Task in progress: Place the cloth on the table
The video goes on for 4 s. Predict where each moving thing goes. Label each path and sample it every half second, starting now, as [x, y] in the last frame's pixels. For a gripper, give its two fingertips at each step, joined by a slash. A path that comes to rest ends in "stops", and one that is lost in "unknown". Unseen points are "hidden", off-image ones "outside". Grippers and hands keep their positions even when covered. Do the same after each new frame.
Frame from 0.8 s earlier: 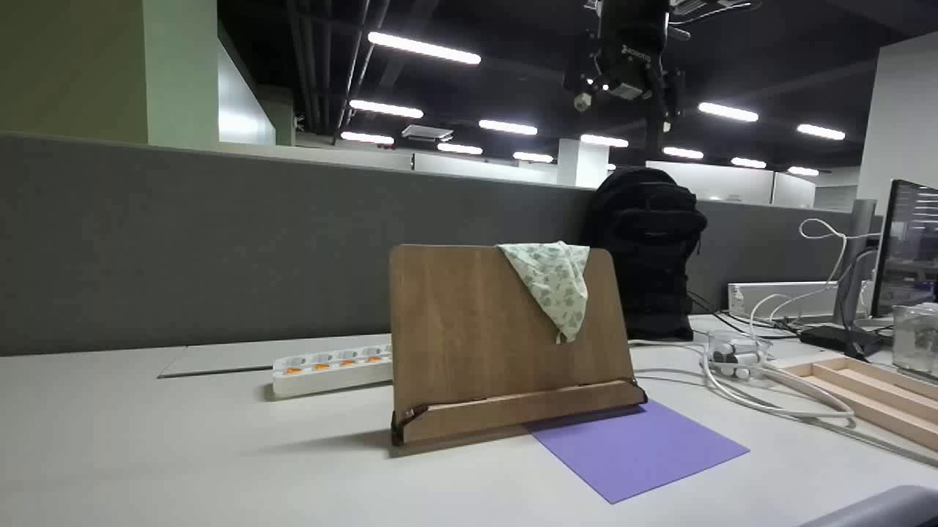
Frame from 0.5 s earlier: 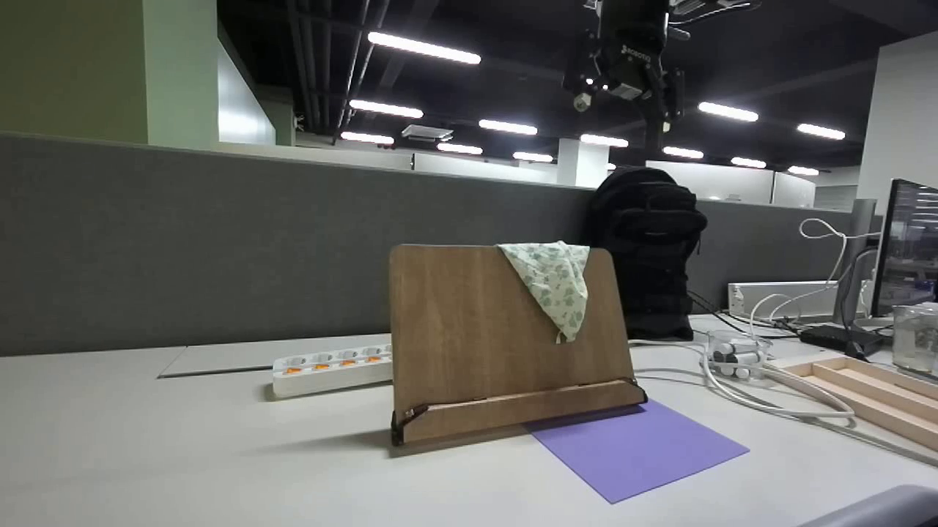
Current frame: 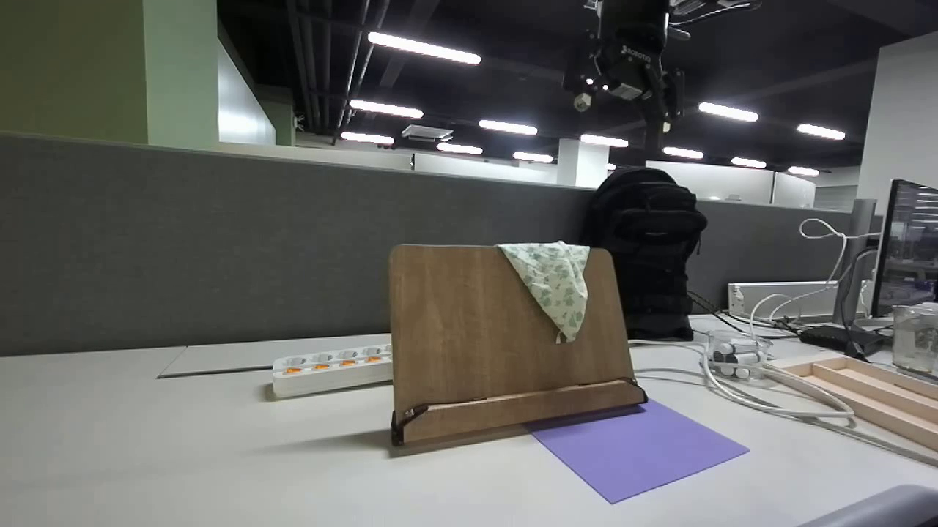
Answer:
green patterned cloth: [554, 278] [554, 278] [554, 278] [554, 278] [554, 278] [553, 279] [549, 283] [534, 321] [539, 453]
black robot gripper: [572, 92]/[655, 139] [556, 155]/[626, 180] [541, 213]/[600, 222] [534, 255]/[589, 260] [538, 267]/[587, 271] [550, 275]/[579, 276] [560, 280]/[569, 280] [544, 285]/[553, 286] [548, 284]/[564, 288]

